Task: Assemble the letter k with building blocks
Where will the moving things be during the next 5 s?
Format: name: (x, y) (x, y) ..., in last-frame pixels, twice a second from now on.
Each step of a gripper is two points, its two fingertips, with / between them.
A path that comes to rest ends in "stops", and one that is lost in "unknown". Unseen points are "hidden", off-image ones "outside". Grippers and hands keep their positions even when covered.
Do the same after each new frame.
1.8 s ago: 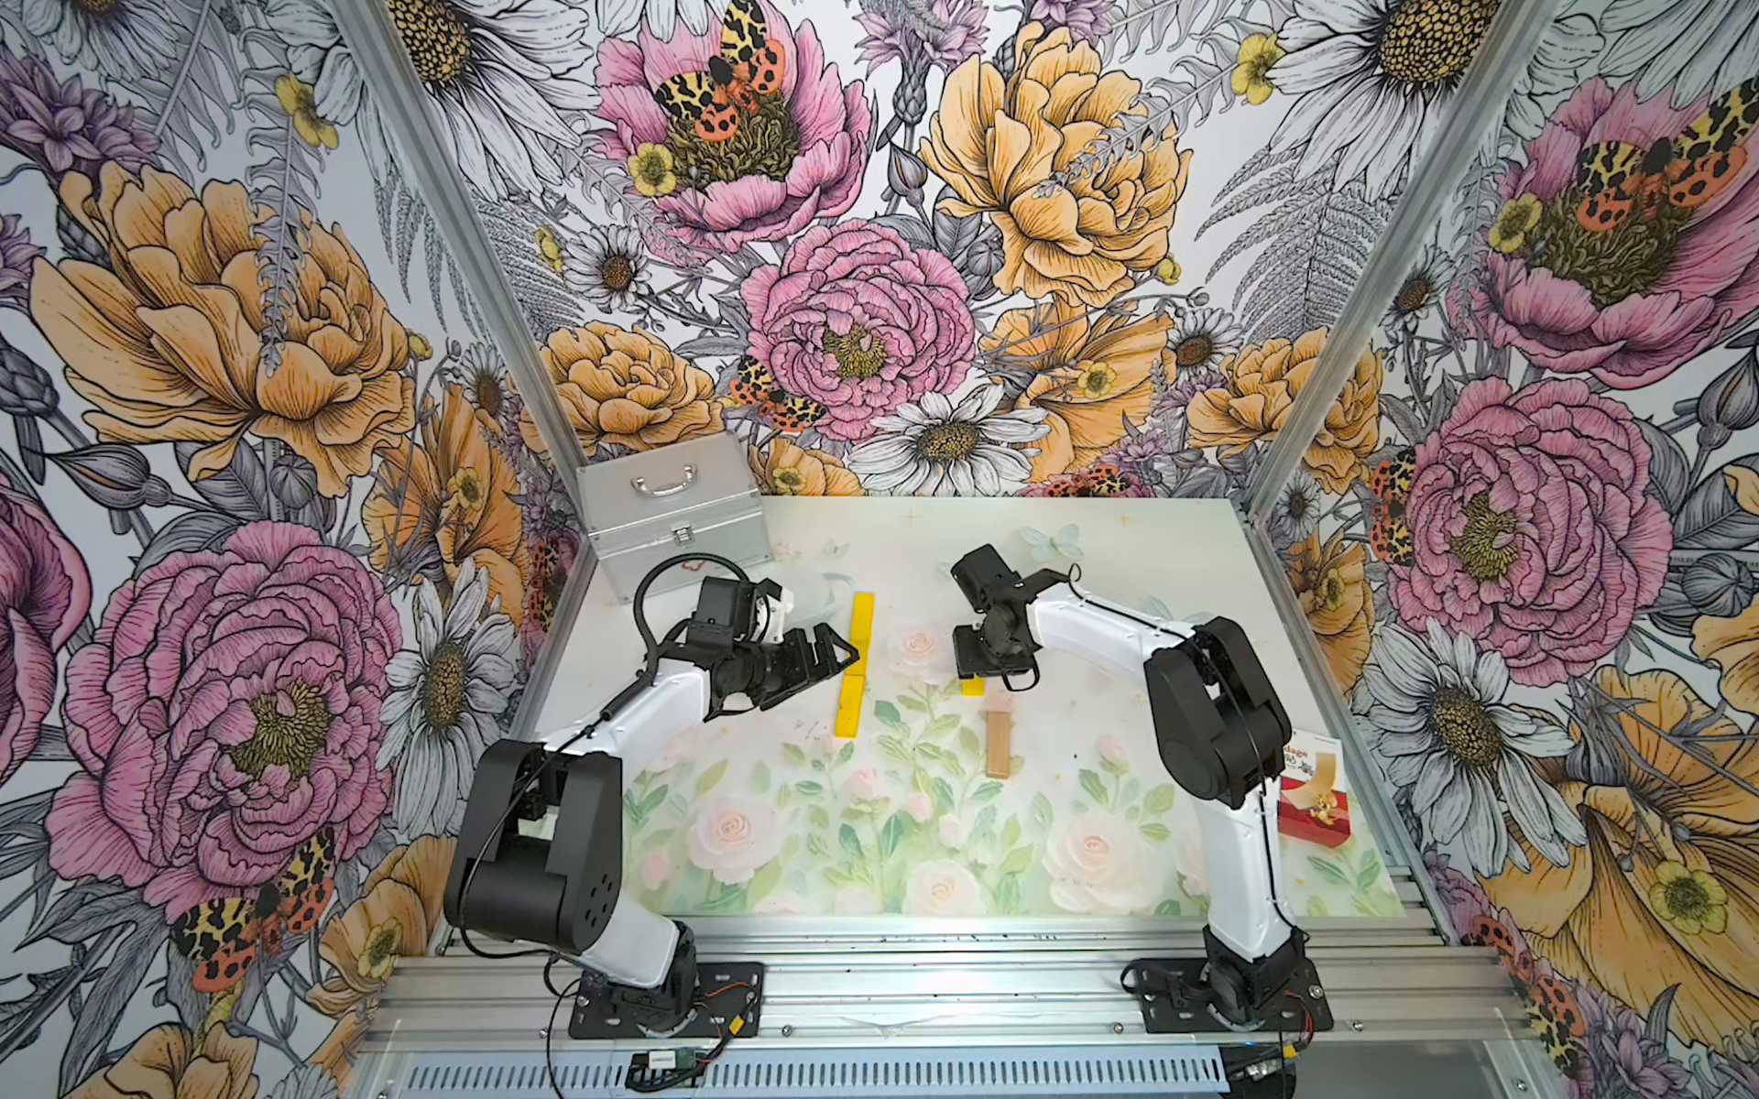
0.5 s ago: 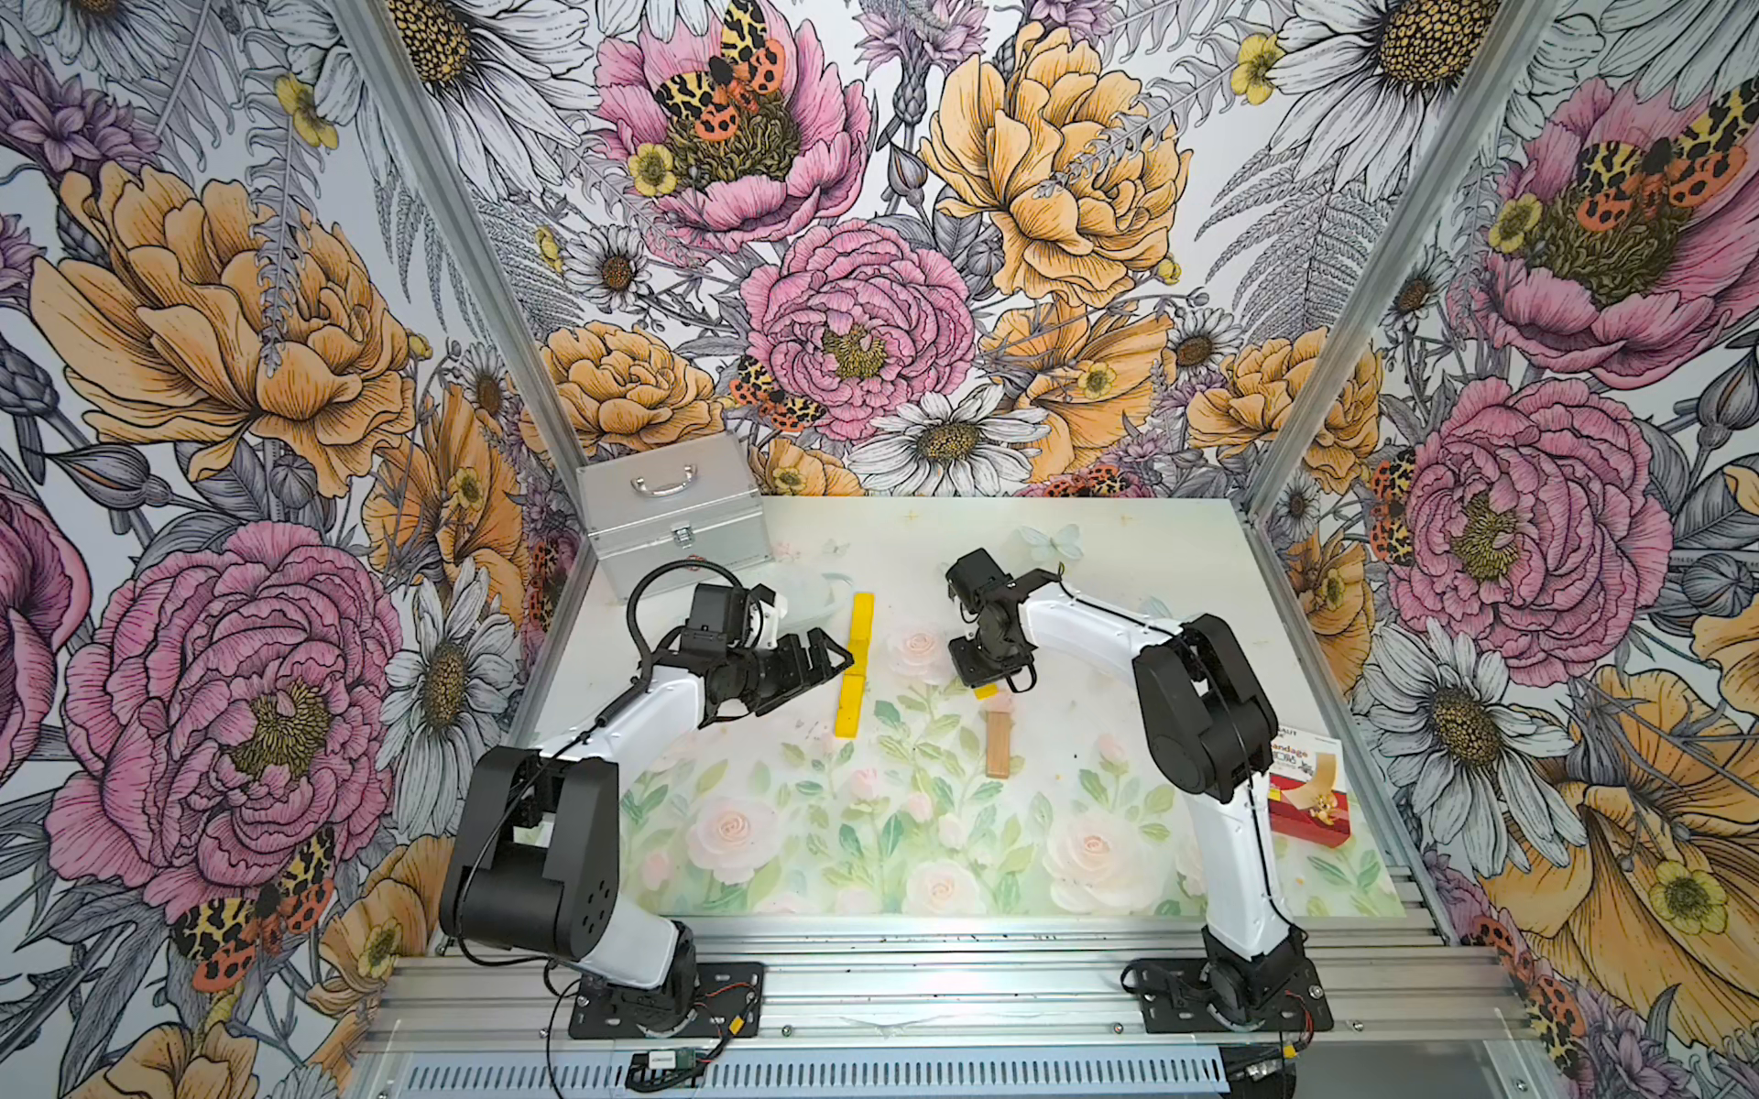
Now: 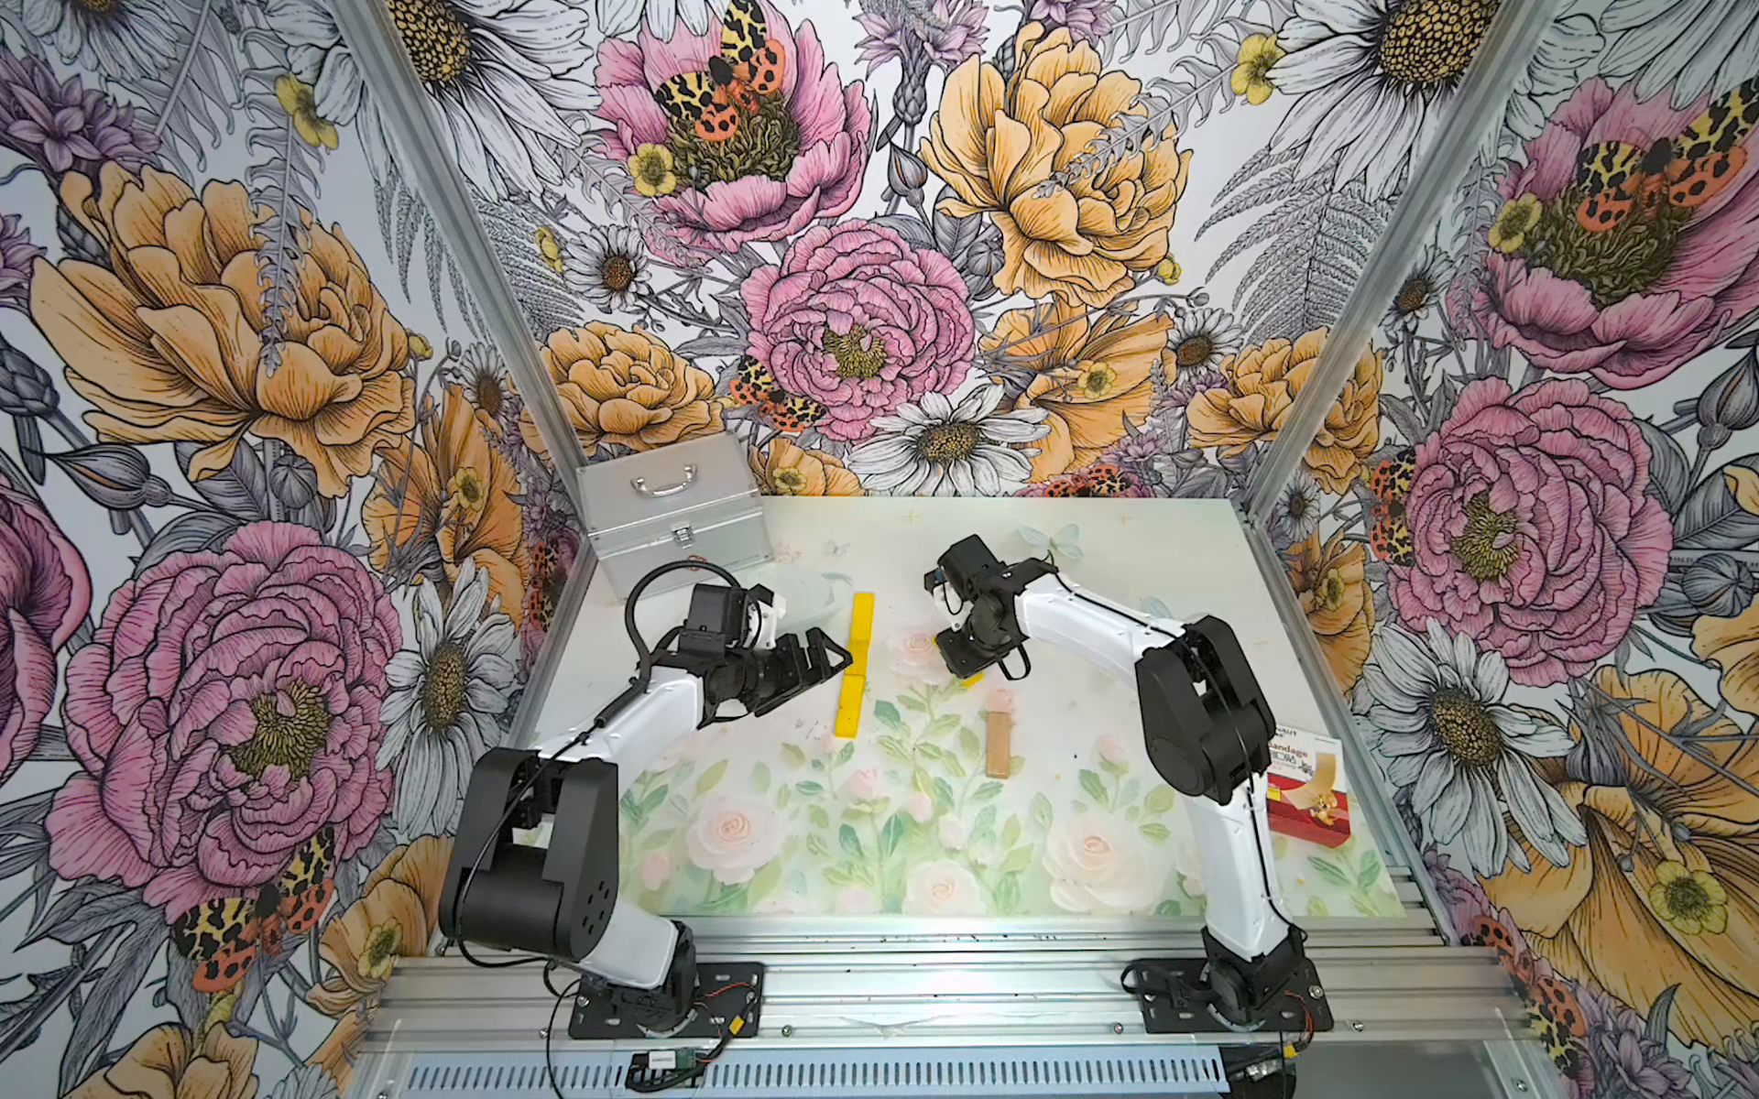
short yellow block: (965, 659) (923, 676) (910, 687) (901, 690) stops
right gripper: (951, 668)/(976, 654) (913, 684)/(934, 668) (899, 695)/(921, 679) (890, 698)/(913, 681) stops

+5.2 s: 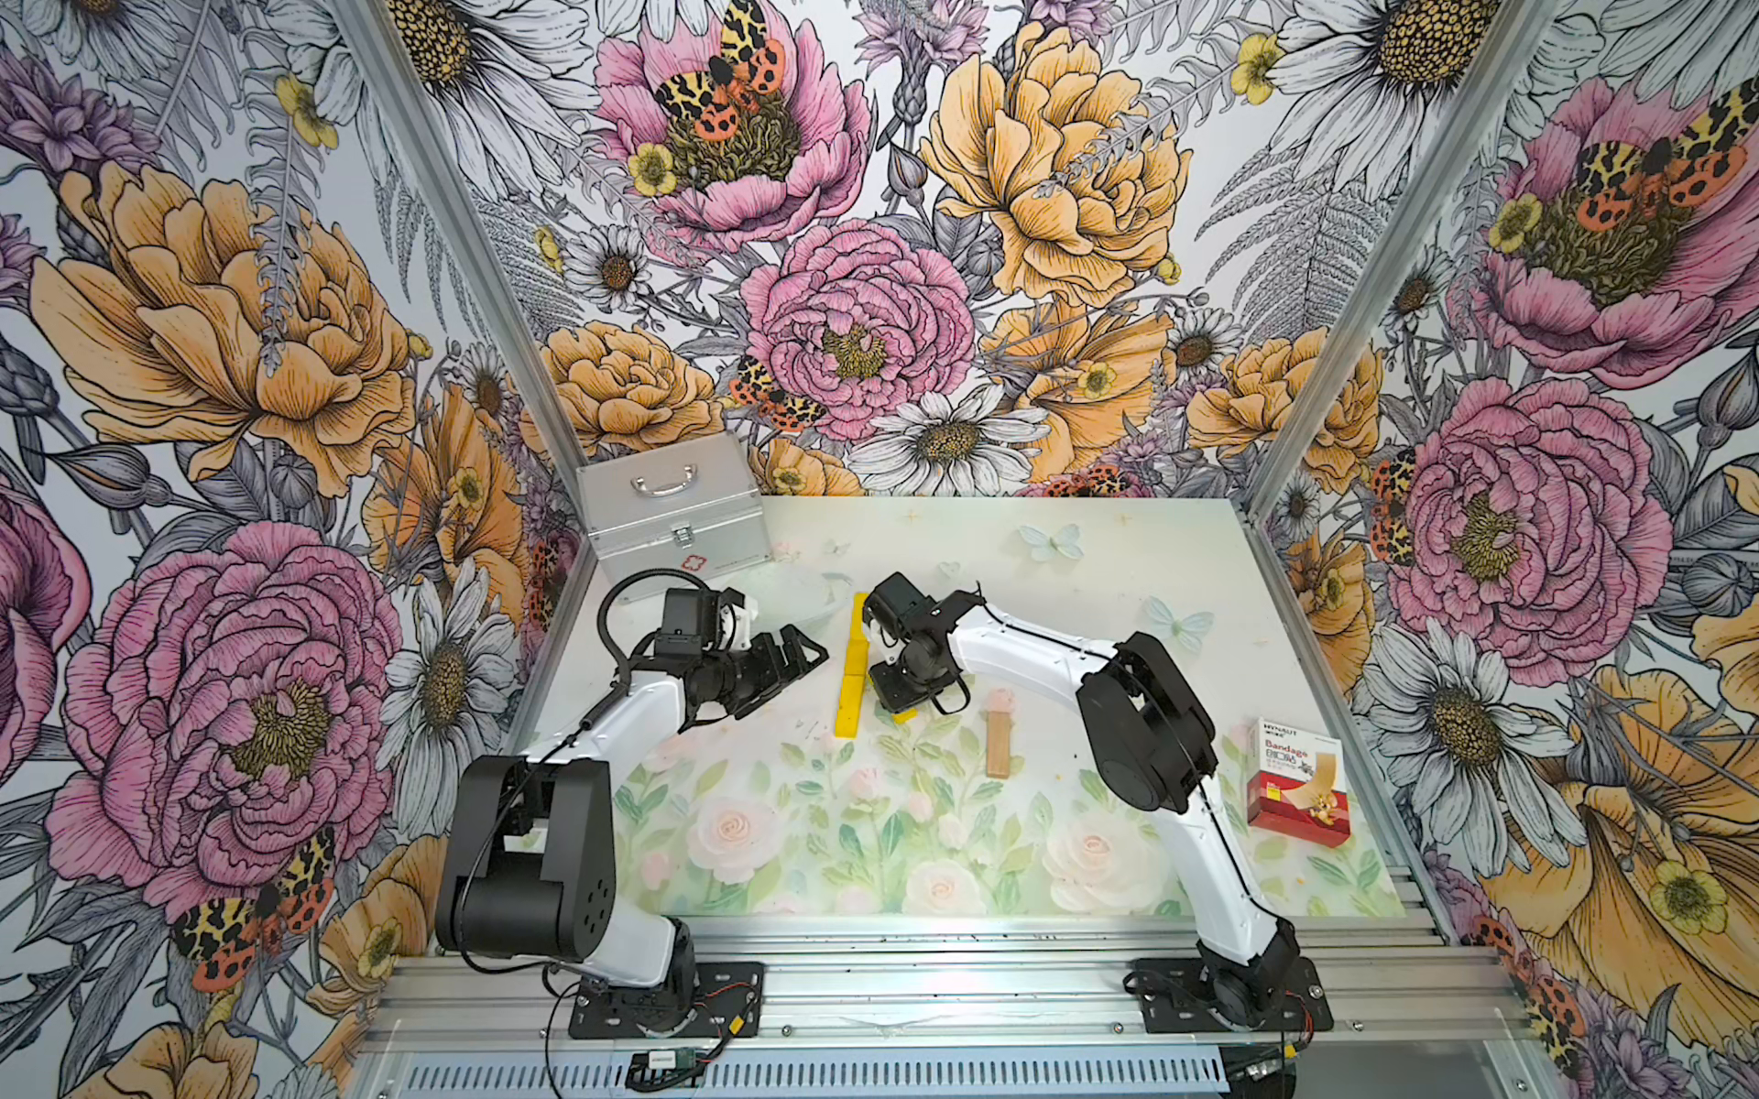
right gripper: (882, 703)/(904, 687) (893, 698)/(915, 681) (893, 698)/(915, 681) (892, 698)/(914, 681) (889, 698)/(911, 681) (887, 698)/(909, 681) (884, 699)/(908, 679) (882, 697)/(908, 670) (908, 692)/(924, 660) (958, 712)/(971, 680) (976, 745)/(1002, 722)

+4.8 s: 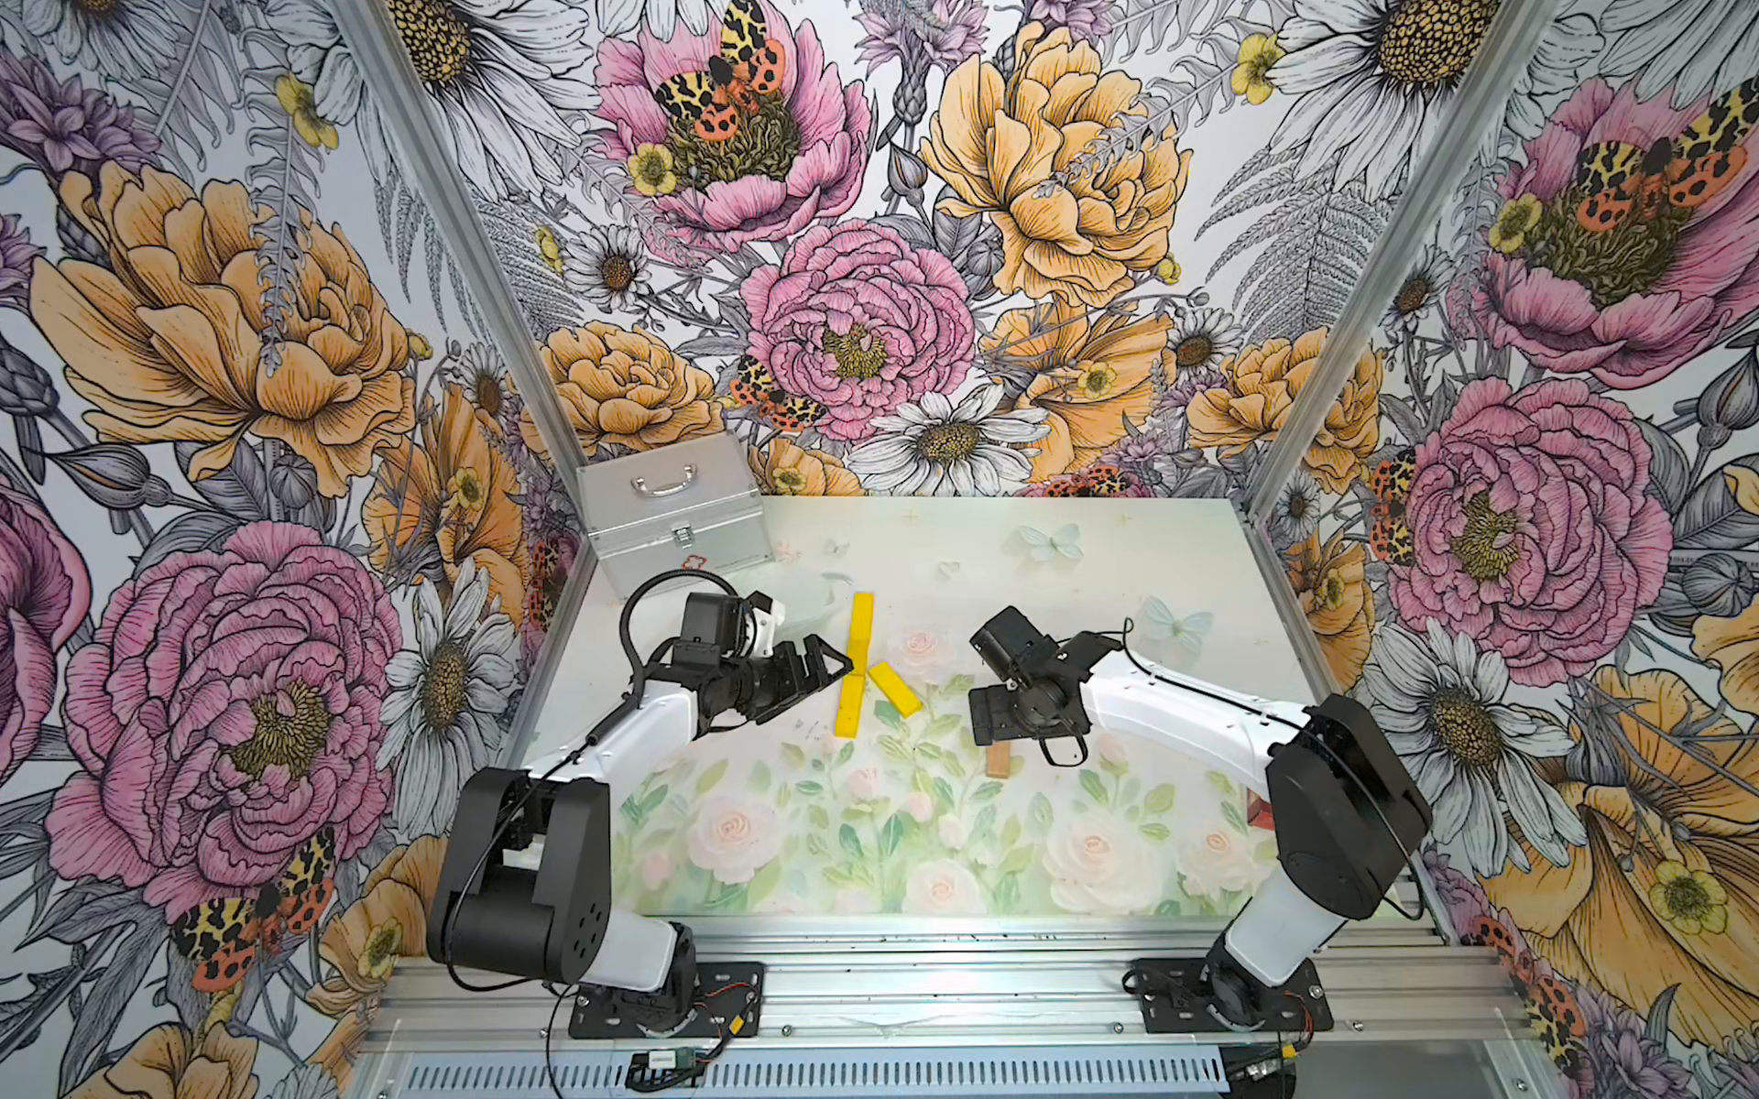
plain wooden block: (998, 742) (998, 742) (998, 744) (987, 716) (977, 661) (967, 631) (954, 629) (933, 629) (918, 631) stops
right gripper: (976, 742)/(998, 714) (976, 749)/(1009, 733) (980, 748)/(1011, 739) (970, 721)/(1000, 711) (962, 667)/(990, 656) (953, 633)/(981, 626) (940, 627)/(967, 626) (920, 624)/(947, 631) (904, 625)/(932, 635) stops

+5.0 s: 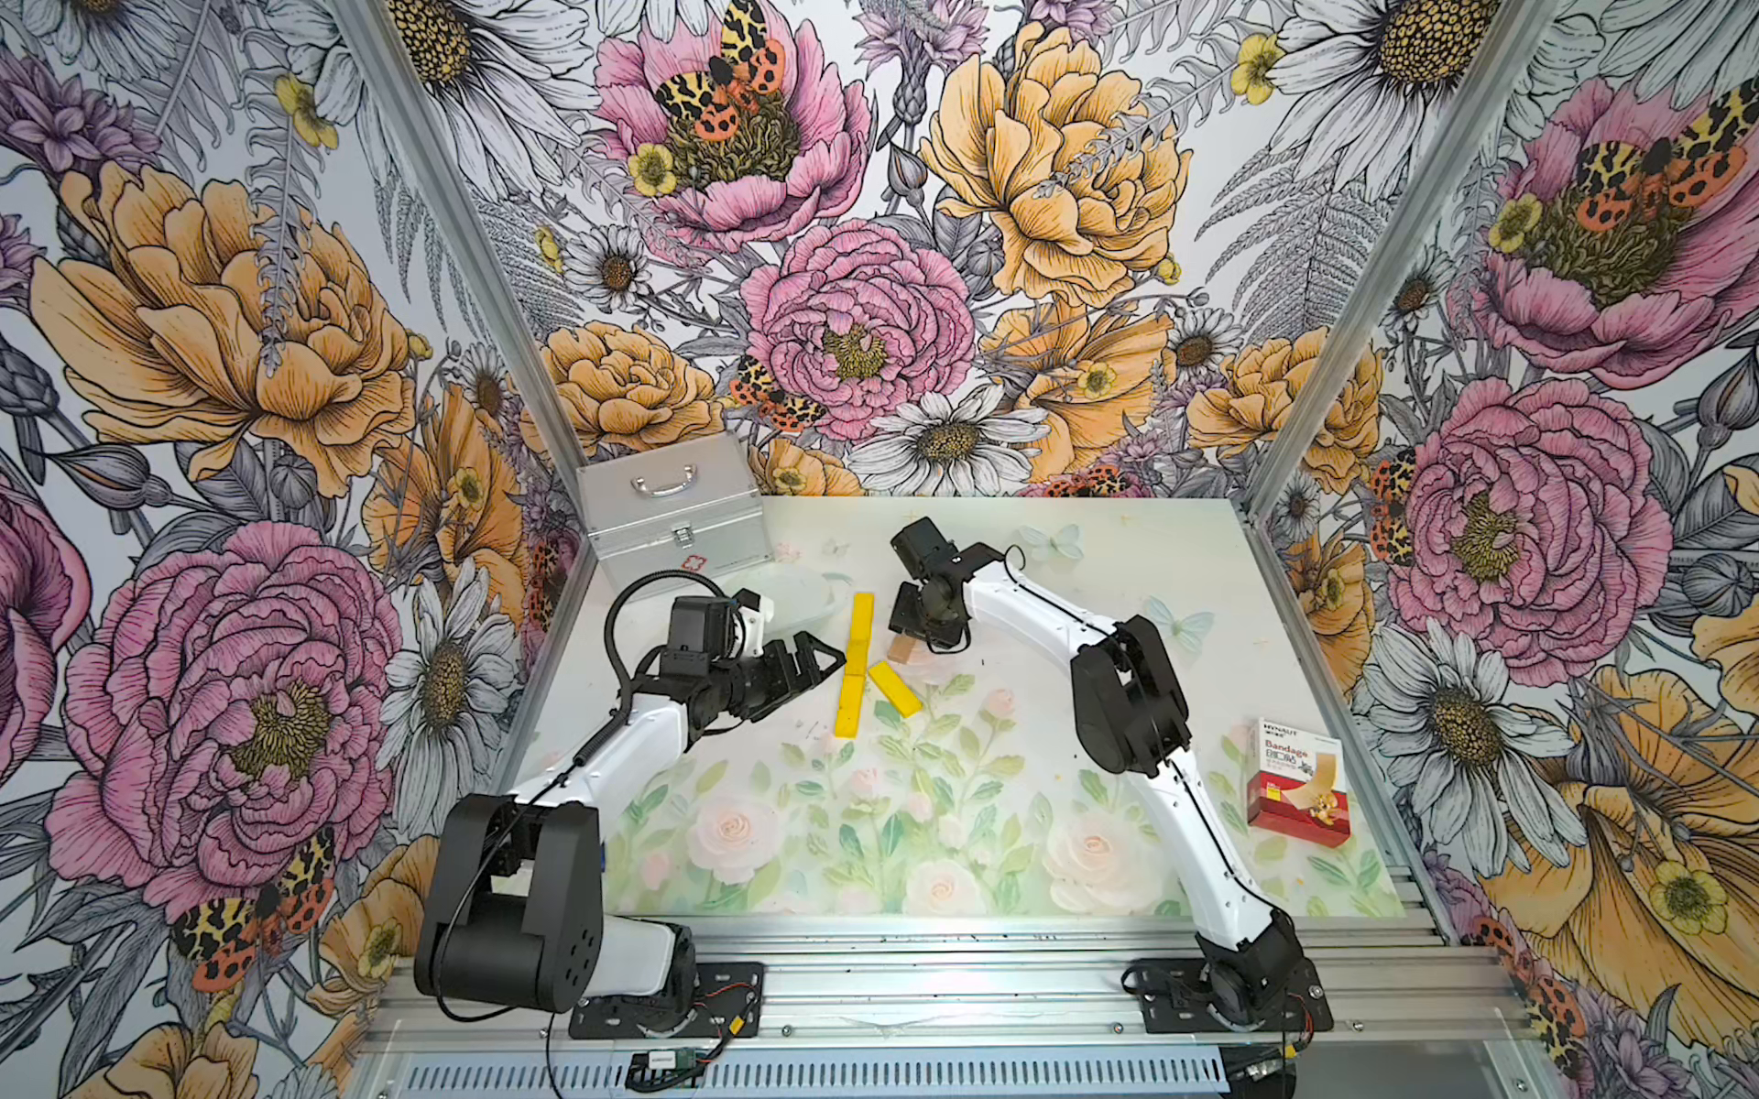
left gripper: (844, 657)/(836, 651) (844, 659)/(836, 654) (840, 661)/(832, 656) (838, 662)/(830, 657) (838, 662)/(830, 657) (838, 662)/(830, 657) (848, 657)/(842, 647) (899, 629)/(901, 596) (908, 636)/(924, 601) (910, 653)/(927, 617) (912, 654)/(911, 619)
right gripper: (890, 624)/(929, 637) (901, 607)/(926, 618) (895, 614)/(914, 627) (890, 640)/(907, 648) (893, 646)/(910, 654) (888, 613)/(904, 626) (906, 619)/(918, 626) (986, 621)/(986, 599) (1014, 667)/(1007, 647) (1020, 678)/(1009, 659) (1020, 681)/(1006, 662)

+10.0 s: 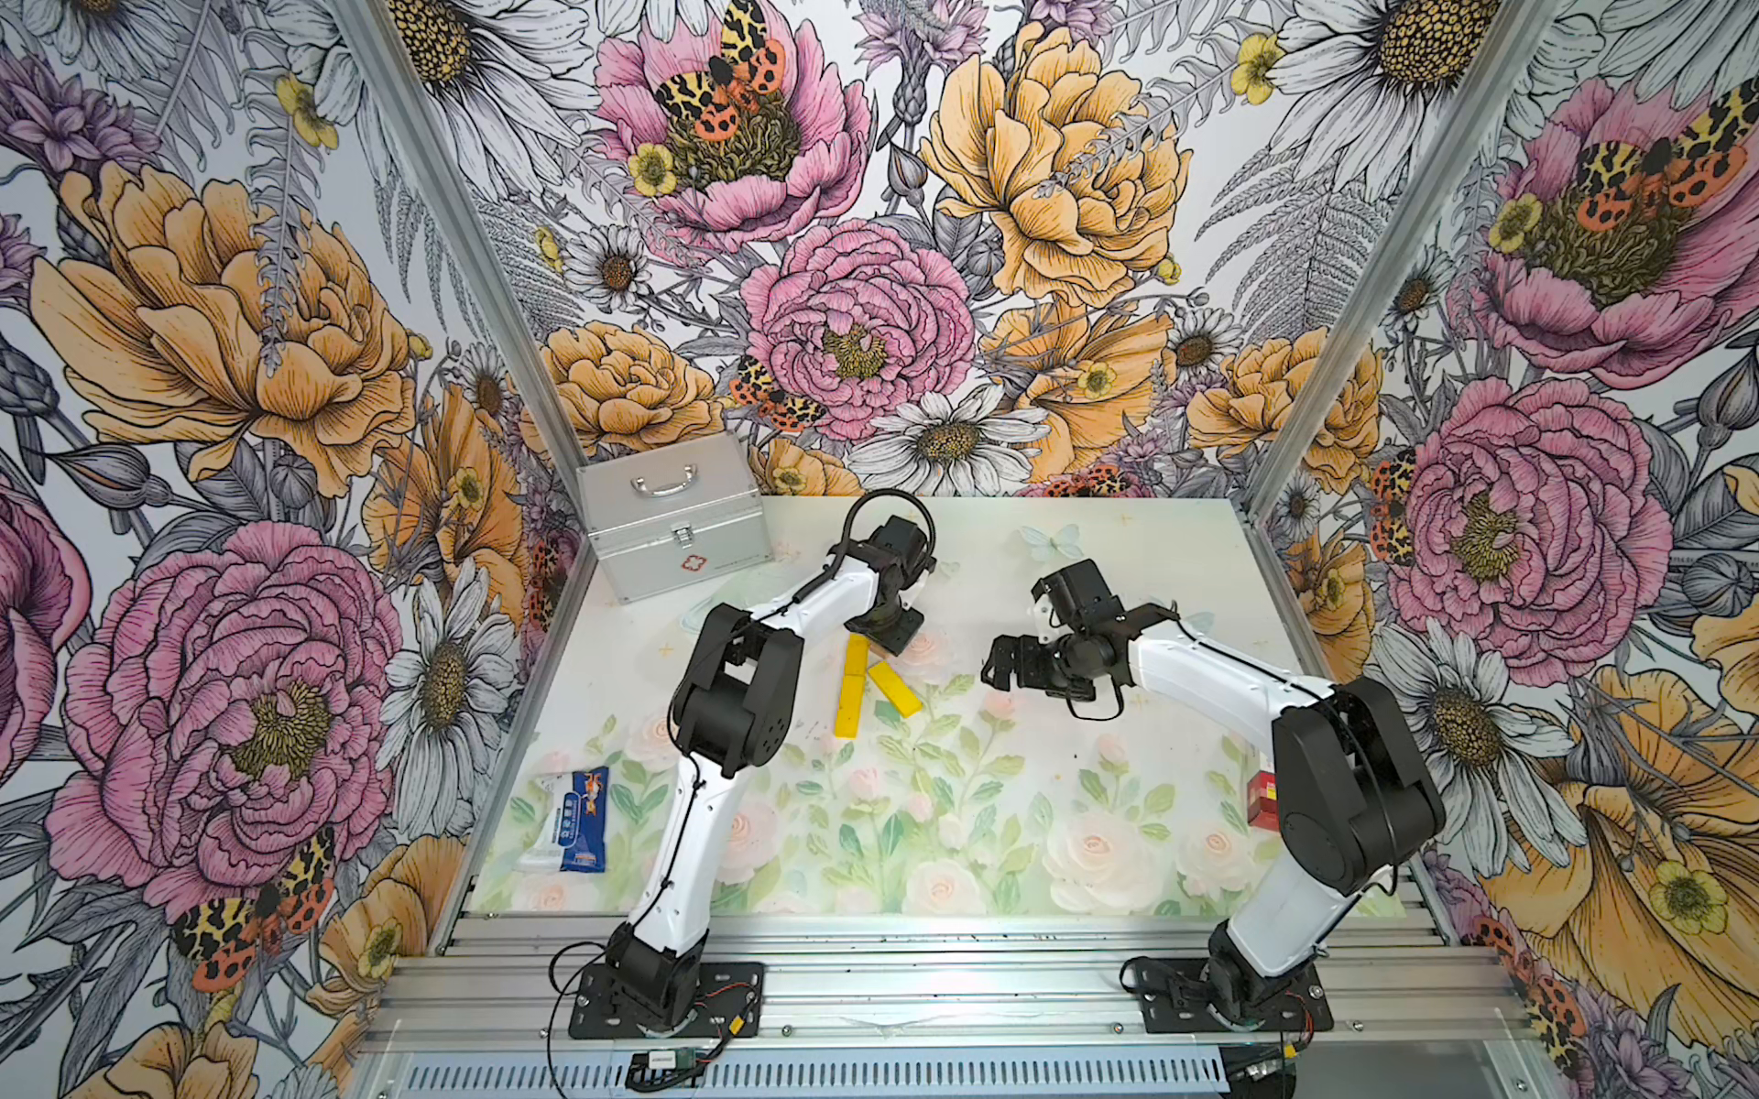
left gripper: (904, 643)/(885, 624) (904, 643)/(885, 624) (905, 639)/(884, 615) (919, 624)/(904, 610) (928, 617)/(917, 609) (929, 618)/(918, 610) (927, 621)/(916, 612) (924, 623)/(913, 615) (923, 624)/(913, 615) (921, 626)/(910, 618) (916, 662)/(905, 653)

